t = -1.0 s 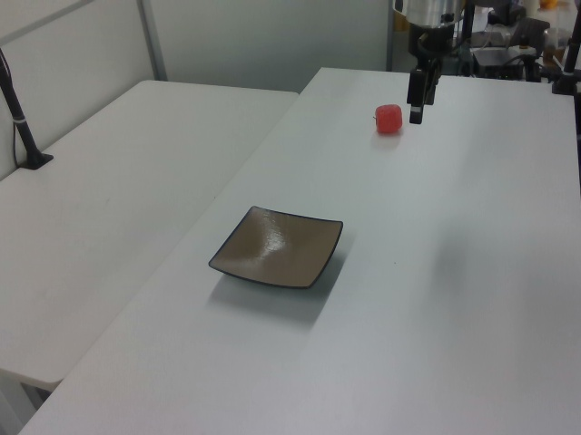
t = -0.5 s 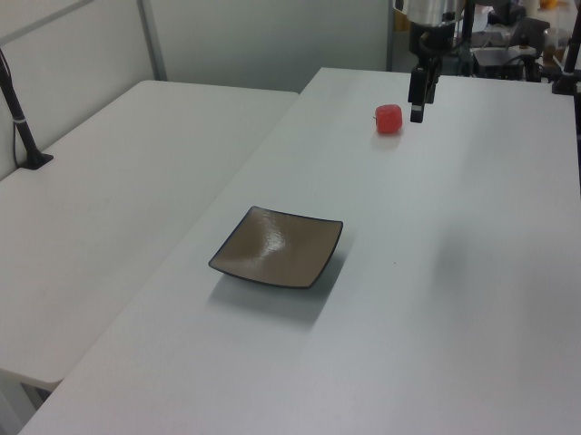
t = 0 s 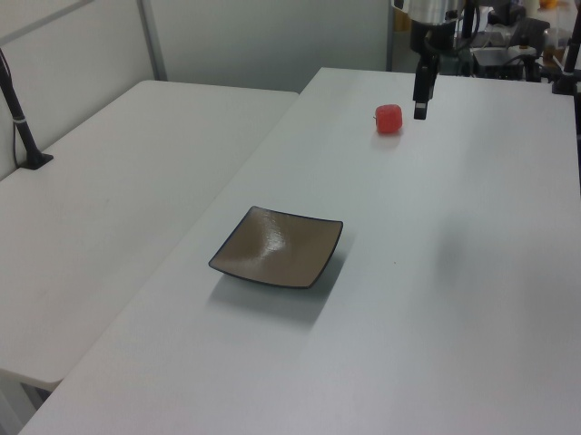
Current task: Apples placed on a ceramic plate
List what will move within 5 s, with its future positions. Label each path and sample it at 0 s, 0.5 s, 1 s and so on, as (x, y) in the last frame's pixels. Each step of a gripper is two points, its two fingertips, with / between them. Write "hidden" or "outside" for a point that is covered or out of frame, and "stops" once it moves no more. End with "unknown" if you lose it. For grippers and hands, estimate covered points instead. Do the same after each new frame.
red apple: (389, 119) (389, 119) (389, 119) (389, 119) (389, 119) (389, 119) (388, 118) (381, 114) (363, 104) (337, 116) (322, 147)
gripper: (426, 99)/(419, 118) (407, 87)/(409, 109) (398, 87)/(404, 112) (400, 95)/(404, 119) (402, 92)/(403, 117) (396, 94)/(398, 119) (393, 101)/(395, 125) (390, 104)/(391, 122) (369, 88)/(368, 107) (345, 105)/(343, 124) (332, 136)/(327, 153)

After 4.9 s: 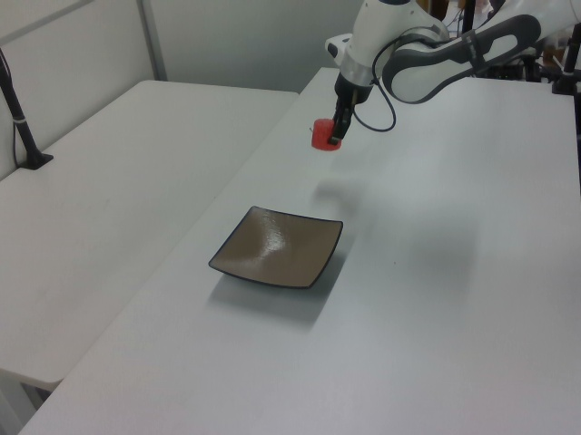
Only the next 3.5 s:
red apple: (327, 135) (310, 176) (303, 207) (273, 246) (284, 242) (282, 242) stops
gripper: (336, 125)/(332, 143) (322, 165)/(313, 182) (316, 198)/(305, 214) (313, 207)/(298, 232) (322, 190)/(306, 214) (387, 149)/(374, 176) (423, 96)/(406, 109) (433, 90)/(418, 107)

